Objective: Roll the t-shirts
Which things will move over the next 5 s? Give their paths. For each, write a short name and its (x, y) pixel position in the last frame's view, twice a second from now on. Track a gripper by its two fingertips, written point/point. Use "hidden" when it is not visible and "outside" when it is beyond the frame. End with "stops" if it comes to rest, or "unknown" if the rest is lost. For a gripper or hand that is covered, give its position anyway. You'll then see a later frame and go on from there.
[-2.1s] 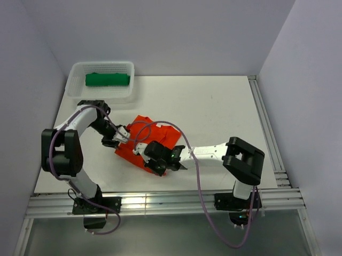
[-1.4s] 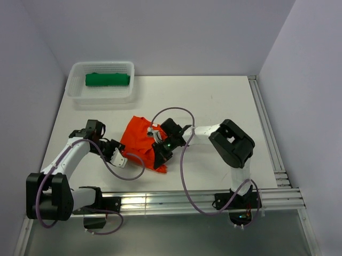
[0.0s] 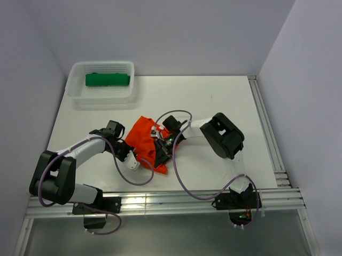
robot's left gripper: (133, 155)/(133, 155) (133, 153)/(133, 153) (133, 154)/(133, 154) (132, 155)/(132, 155) (131, 157)/(131, 157) (131, 157)/(131, 157) (130, 157)/(130, 157) (131, 156)/(129, 158) (127, 144)/(125, 149) (122, 135)/(121, 141) (126, 145)/(122, 155)
robot's right gripper: (155, 167)/(156, 167) (157, 157)/(163, 155) (171, 153)/(180, 148) (155, 167)/(164, 155) (151, 174)/(157, 162) (152, 177)/(155, 168) (153, 170)/(154, 166) (154, 167)/(154, 167) (152, 168)/(152, 168) (152, 169)/(152, 169) (154, 164)/(154, 164)

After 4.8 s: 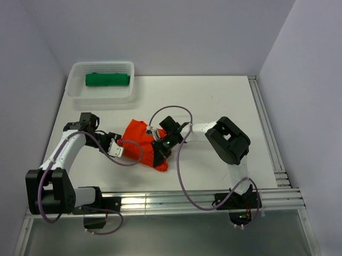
robot's left gripper: (124, 141)/(121, 150) (131, 144)/(127, 154) (137, 147)/(133, 153) (137, 149)/(137, 149) (134, 150)/(134, 150) (133, 153)/(133, 153) (134, 156)/(134, 156) (132, 158)/(132, 158) (132, 159)/(132, 159) (138, 149)/(135, 152) (135, 134)/(132, 144)
robot's right gripper: (154, 166)/(154, 166) (154, 164)/(154, 164) (155, 166)/(155, 166) (157, 165)/(158, 165) (163, 157)/(166, 155) (160, 163)/(168, 155) (147, 177)/(156, 163) (154, 176)/(160, 163) (157, 167)/(157, 167) stops

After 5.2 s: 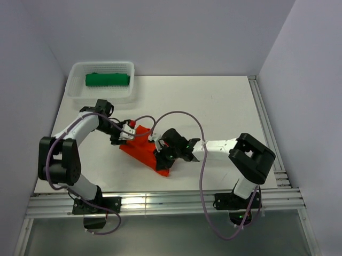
robot's left gripper: (133, 133)/(129, 144) (135, 139)/(130, 152) (139, 145)/(133, 155) (140, 145)/(140, 146) (139, 145)/(138, 146) (136, 149)/(135, 149) (134, 151)/(134, 152) (132, 152)/(132, 153) (133, 152)/(132, 153) (139, 147)/(138, 149) (139, 136)/(138, 141)
robot's right gripper: (157, 168)/(157, 168) (158, 167)/(158, 167) (158, 167)/(158, 167) (158, 167)/(159, 166) (162, 162)/(166, 160) (167, 161)/(177, 152) (152, 172)/(164, 157) (158, 171)/(165, 158) (160, 167)/(160, 167) (163, 168)/(164, 167) (155, 170)/(156, 169)

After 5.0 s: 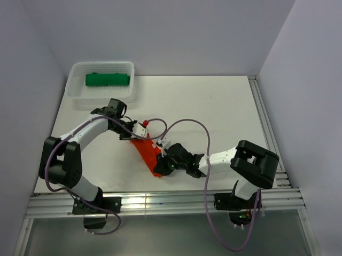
robot's left gripper: (139, 135)/(138, 139) (133, 133)/(132, 138) (133, 144)/(129, 152) (135, 150)/(131, 156) (135, 147)/(131, 153) (138, 147)/(131, 156) (134, 139)/(126, 155) (109, 112)/(119, 130) (92, 104)/(112, 119) (100, 122)/(114, 137) (121, 139)/(125, 154)
robot's right gripper: (154, 170)/(155, 169) (151, 172)/(152, 171) (153, 171)/(153, 171) (155, 170)/(155, 170) (156, 170)/(156, 170) (157, 170)/(157, 170) (159, 170)/(159, 170) (161, 171)/(161, 171) stops

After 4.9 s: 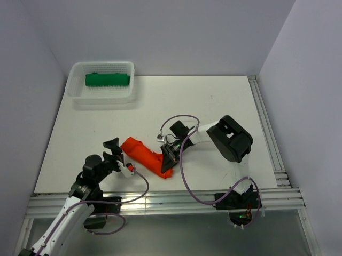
robot's left gripper: (118, 139)/(123, 154) (127, 144)/(127, 161) (129, 146)/(126, 164) (132, 144)/(128, 160) (135, 144)/(129, 157) (139, 143)/(131, 155) (137, 148)/(132, 154) (137, 150)/(134, 154) (138, 151)/(135, 155) stops
robot's right gripper: (162, 172)/(163, 172) (163, 173)/(164, 173) (163, 173)/(164, 173) (163, 173)/(164, 173) (163, 174)/(164, 174) (163, 173)/(163, 173) (161, 168)/(166, 169) (169, 158)/(178, 155) (169, 167)/(182, 155) (163, 182)/(174, 165) (161, 178)/(171, 162)

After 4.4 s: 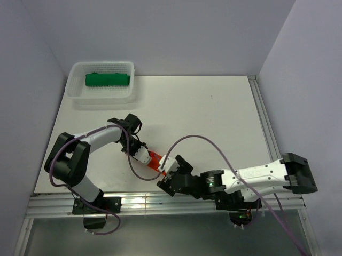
orange t-shirt: (152, 159) (152, 159) (151, 159) (148, 158) (146, 157) (145, 157) (145, 157) (145, 156) (145, 156) (145, 153) (145, 147)
robot's left gripper: (138, 152)/(135, 156) (138, 153)/(135, 156) (137, 152)/(134, 155) (134, 151)/(131, 154) (131, 150)/(129, 154) (130, 149)/(127, 153) (130, 149)/(126, 153) (131, 148)/(123, 159) (133, 145)/(129, 152) (133, 146)/(131, 149) (133, 140)/(133, 142)
robot's right gripper: (164, 181)/(176, 165) (162, 179)/(172, 163) (160, 179)/(168, 163) (159, 177)/(167, 161) (155, 176)/(165, 162) (151, 173)/(163, 160) (155, 165)/(159, 162) (156, 165)/(159, 162) (157, 167)/(160, 164) (157, 167)/(160, 164) (160, 156)/(164, 153)

